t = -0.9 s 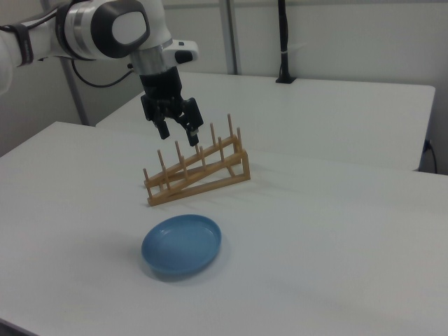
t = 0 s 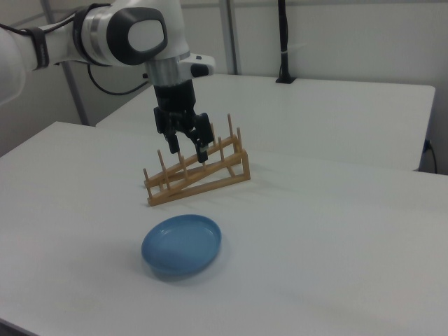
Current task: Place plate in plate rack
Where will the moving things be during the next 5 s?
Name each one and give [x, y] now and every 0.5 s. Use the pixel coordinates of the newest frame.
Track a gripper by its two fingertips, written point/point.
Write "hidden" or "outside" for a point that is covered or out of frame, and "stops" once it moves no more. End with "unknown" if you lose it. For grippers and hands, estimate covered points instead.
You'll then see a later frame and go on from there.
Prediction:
blue plate: [181, 244] [181, 244] [181, 244] [181, 244] [181, 244] [181, 244] [181, 244] [181, 244] [180, 243] [184, 223] [188, 204]
gripper: [204, 161]/[178, 153] [208, 162]/[180, 155] [224, 162]/[196, 155] [218, 174]/[190, 166] [222, 207]/[194, 194] [240, 237]/[215, 227] [240, 244]/[220, 237] [231, 243]/[216, 238] [223, 240]/[213, 237] [219, 240]/[217, 239] [220, 230]/[218, 229]

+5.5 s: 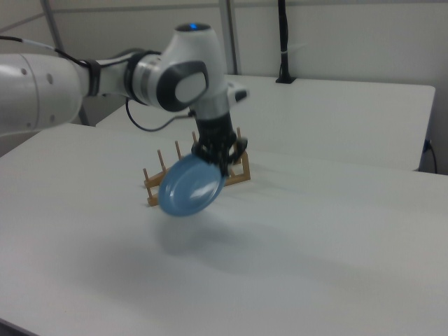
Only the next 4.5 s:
blue plate: [192, 184] [196, 148] [198, 120] [195, 120] [192, 120] [190, 127] [190, 143] stops
gripper: [228, 177]/[226, 177] [237, 112]/[235, 113] [215, 95]/[214, 95] [211, 87]/[210, 88] [201, 91]/[200, 92] [197, 106]/[196, 107] [196, 121]/[194, 124] [188, 112]/[176, 123] [165, 134]/[147, 133] [142, 154]/[116, 149]

